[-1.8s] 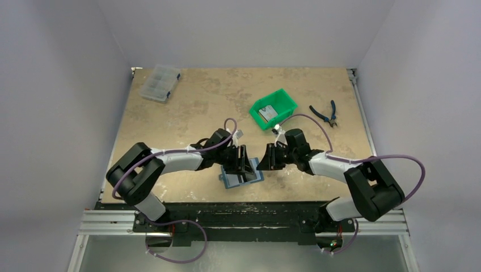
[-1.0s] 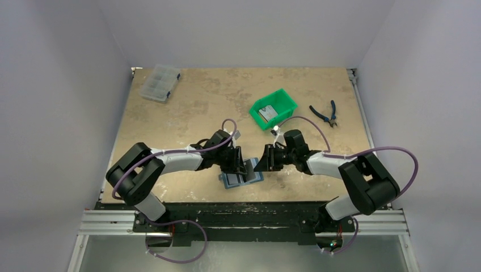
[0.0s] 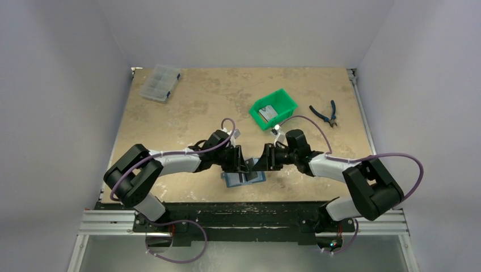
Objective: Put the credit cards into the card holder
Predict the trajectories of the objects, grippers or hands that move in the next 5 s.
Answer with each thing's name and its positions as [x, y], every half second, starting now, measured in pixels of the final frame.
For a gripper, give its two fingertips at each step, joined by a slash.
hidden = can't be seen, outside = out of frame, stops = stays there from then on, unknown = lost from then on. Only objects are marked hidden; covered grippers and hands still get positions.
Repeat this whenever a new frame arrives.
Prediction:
blue card holder: [244, 173] [244, 173] [244, 173] [244, 173] [244, 173] [243, 173] [240, 172] [227, 169] [222, 168] stops
robot's left gripper: [245, 172]/[249, 171] [245, 173]/[249, 173] [247, 173]/[250, 173] [247, 173]/[250, 173] [247, 173]/[249, 173] [247, 173]/[249, 173] [245, 173]/[248, 173] [218, 157]/[224, 155] [197, 139]/[207, 136] [203, 153]/[217, 151] [206, 160]/[218, 158]
robot's right gripper: [252, 169]/[257, 169] [251, 173]/[258, 173] [254, 173]/[261, 173] [255, 174]/[262, 174] [256, 175]/[262, 175] [254, 176]/[258, 176] [250, 175]/[254, 176] [233, 172]/[236, 173] [201, 153]/[205, 154] [243, 127]/[256, 126] [259, 112]/[274, 107]

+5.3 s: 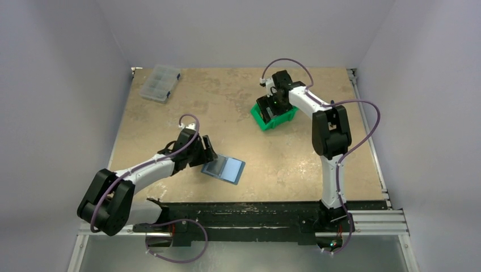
robot's left gripper: [206, 161]/[217, 158] [212, 166]/[222, 162] [211, 158]/[222, 154] [210, 149]/[222, 146] [220, 145]/[231, 142] [221, 143]/[232, 140] stops
robot's right gripper: [265, 120]/[279, 113] [266, 115]/[279, 109] [265, 116]/[277, 110] [267, 113]/[276, 109] [266, 106]/[281, 101] [265, 112]/[279, 107] [265, 114]/[275, 111] [265, 114]/[276, 111] [267, 113]/[272, 112] [272, 107]/[272, 107] [277, 104]/[277, 104]

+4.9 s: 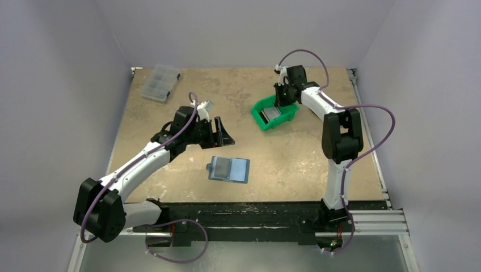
robot's left gripper: [223, 143]/[234, 142] [223, 145]/[234, 143] [209, 158]/[222, 156] [210, 160]/[222, 158] [213, 161]/[225, 159] stops
robot's right gripper: [276, 104]/[276, 104] [278, 103]/[278, 103] [290, 74]/[290, 74] [272, 106]/[283, 104] [263, 107]/[278, 104] [263, 111]/[274, 109] [263, 110]/[271, 109] [263, 112]/[273, 110] [264, 112]/[272, 111] [266, 112]/[270, 111] [269, 111]/[277, 110]

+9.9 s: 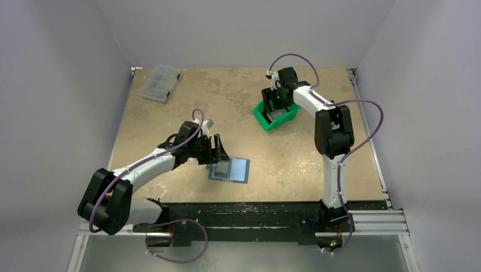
robot's left gripper: [218, 161]/[229, 159] [218, 161]/[229, 159] [218, 161]/[229, 159] [218, 161]/[229, 159] [218, 161]/[229, 159] [218, 161]/[230, 159] [219, 161]/[230, 160] [219, 158]/[230, 157] [225, 139]/[236, 140] [224, 142]/[235, 143] [224, 144]/[235, 144]

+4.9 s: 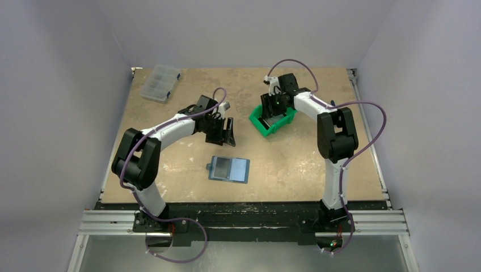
robot's right gripper: [262, 117]/[270, 114] [262, 120]/[276, 114] [265, 119]/[272, 116] [263, 120]/[271, 117] [263, 121]/[272, 117] [265, 120]/[269, 118] [269, 120]/[269, 120] [263, 122]/[275, 117] [263, 114]/[267, 112] [266, 112]/[269, 111] [270, 110]/[270, 110]

